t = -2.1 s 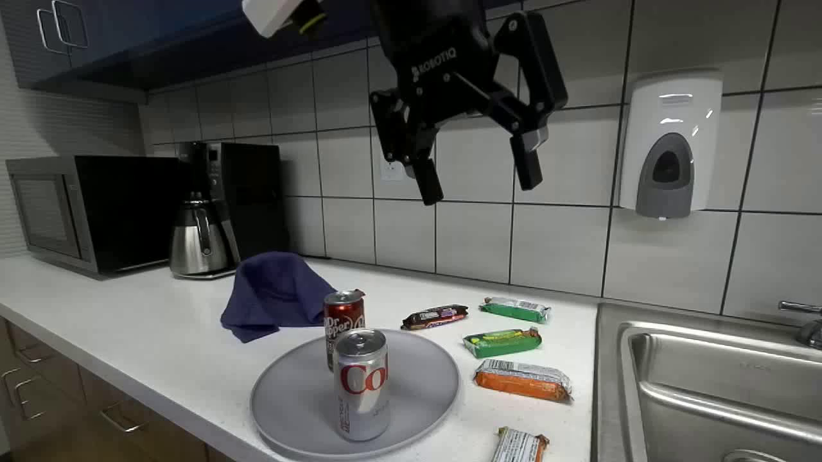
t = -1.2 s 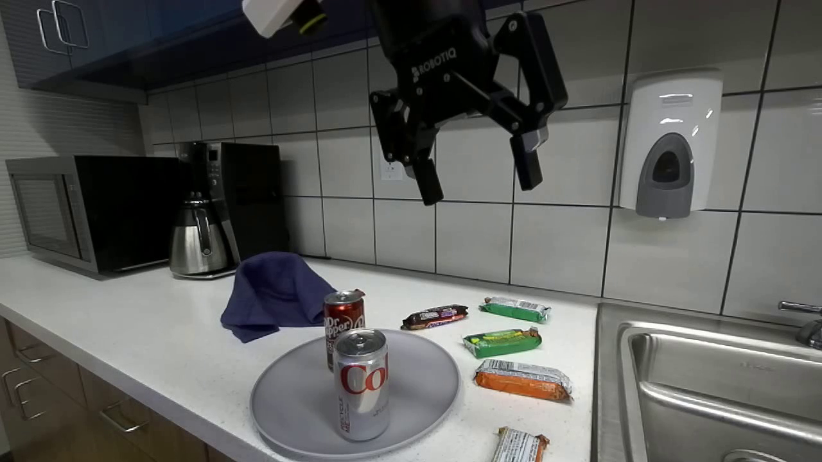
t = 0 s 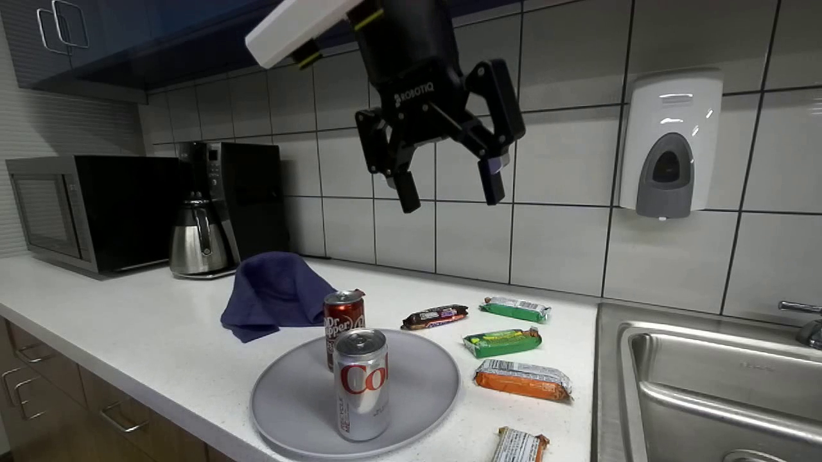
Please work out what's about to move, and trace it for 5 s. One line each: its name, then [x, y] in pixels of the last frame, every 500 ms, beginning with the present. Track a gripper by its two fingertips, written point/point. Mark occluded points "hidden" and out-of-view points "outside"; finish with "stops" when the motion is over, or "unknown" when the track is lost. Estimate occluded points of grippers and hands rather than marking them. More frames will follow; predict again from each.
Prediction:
gripper: [492, 202]/[415, 210] [441, 230]/[376, 227] [414, 238]/[352, 235] [380, 254]/[322, 250] [370, 280]/[312, 277] [367, 298]/[310, 295] [368, 323]/[310, 320] [375, 331]/[317, 330] [375, 332]/[317, 330] [372, 331]/[314, 330] [378, 331]/[321, 330]

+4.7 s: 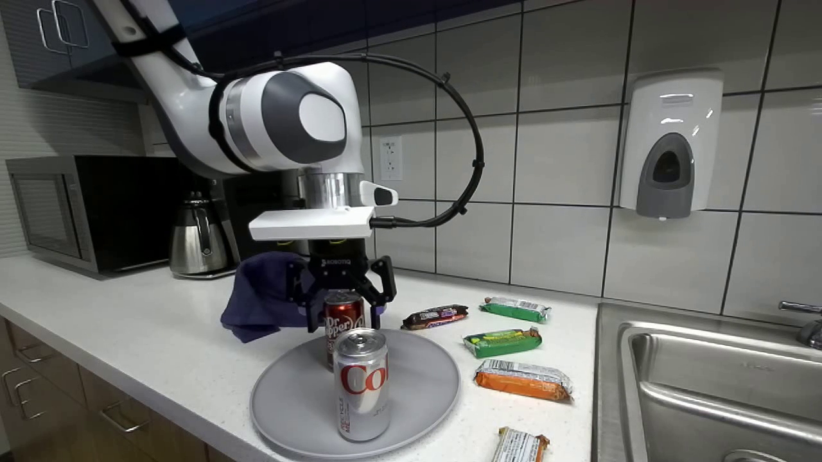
dark red Dr Pepper can: [345, 331] [348, 330] [349, 329] [349, 325] [344, 303] [323, 285] [290, 286] [255, 296] [236, 303] [228, 315] [226, 330]
gripper: [373, 330]/[315, 330] [379, 331]/[322, 331] [372, 333]/[333, 333] [372, 332]/[333, 332] [367, 306]/[329, 306] [349, 287]/[311, 288] [312, 285]/[274, 286] [279, 297]/[239, 298] [253, 302]/[213, 304] [252, 316]/[213, 322] [250, 326]/[211, 331]

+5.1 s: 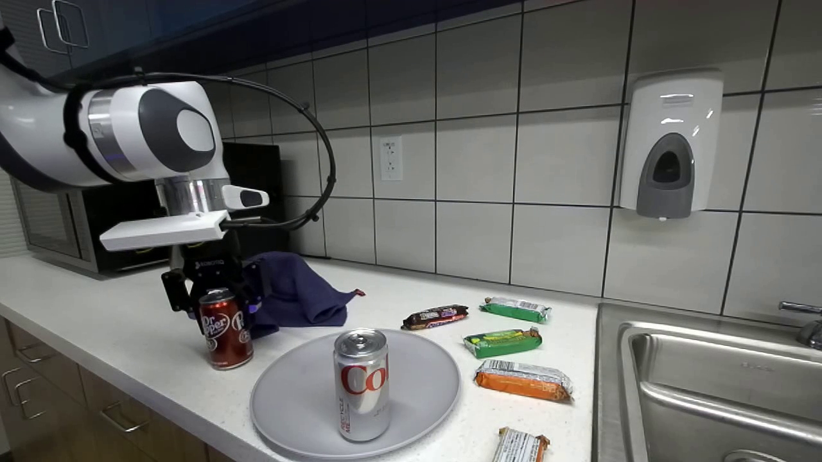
gripper: [250, 326]/[211, 330] [257, 318]/[202, 323] [266, 293]/[211, 298] [272, 250]/[220, 252] [292, 224]/[240, 225] [339, 219]/[286, 221] [347, 220]/[293, 221] [354, 221]/[299, 222] [363, 231]/[310, 229] [364, 263]/[312, 256] [363, 294]/[310, 285]

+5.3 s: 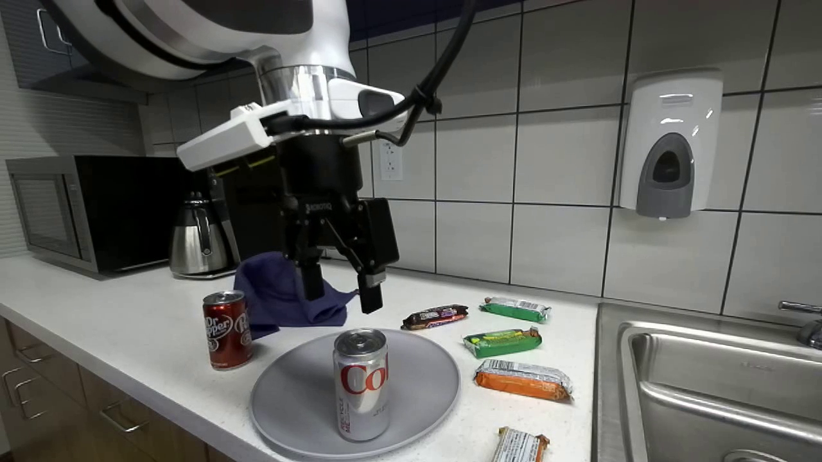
silver Diet Coke can: [362, 384] [362, 384] [362, 384] [362, 384] [362, 384] [362, 384] [363, 384] [366, 383] [373, 365] [378, 326] [369, 307]
gripper: [369, 308]/[315, 297] [380, 336]/[327, 322] [379, 337]/[327, 322] [374, 354]/[322, 337] [374, 376]/[322, 356] [380, 386]/[329, 366] [378, 396]/[338, 379] [377, 397]/[343, 381] [386, 375]/[352, 362] [392, 333]/[361, 325] [384, 304]/[355, 300]

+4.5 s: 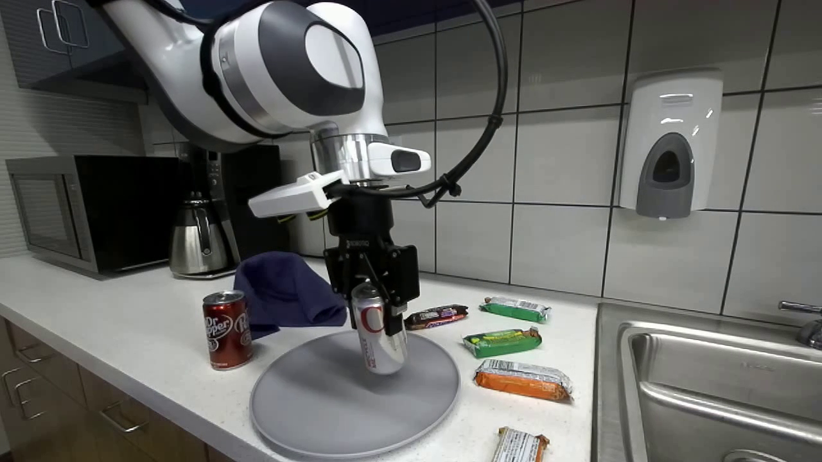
silver Diet Coke can: [379, 327] [369, 308] [361, 291] [362, 291] [362, 290] [362, 289] [360, 297] stops
gripper: [392, 335]/[360, 327] [384, 305]/[355, 301] [372, 296]/[345, 293] [374, 300]/[350, 297] [372, 292]/[350, 290] [372, 291]/[350, 289] [370, 300]/[348, 298] [378, 292]/[346, 289] [385, 274]/[354, 271] [396, 261]/[366, 257] [396, 262]/[366, 258]

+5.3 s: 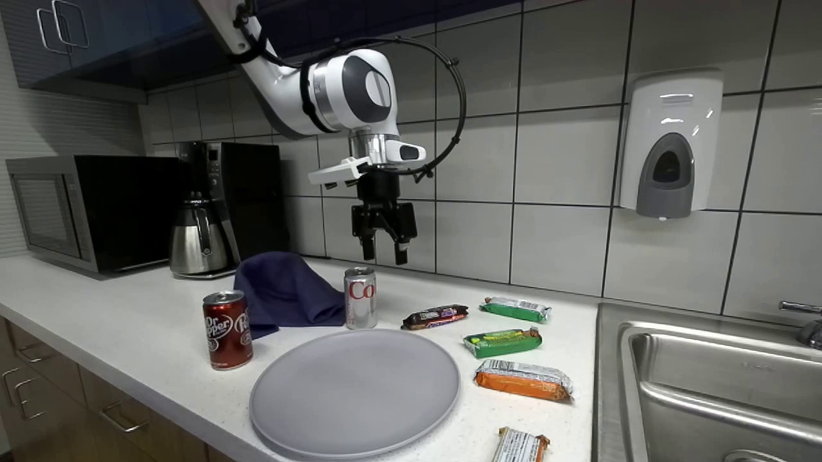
gripper: [401, 265]/[371, 260] [421, 278]/[392, 272] [435, 293]/[407, 284] [441, 296]/[413, 286] [443, 296]/[415, 286] [442, 299]/[414, 290] [441, 306]/[413, 296] [440, 312]/[412, 302] [441, 317]/[413, 306] [442, 317]/[414, 306] [441, 327]/[413, 316]

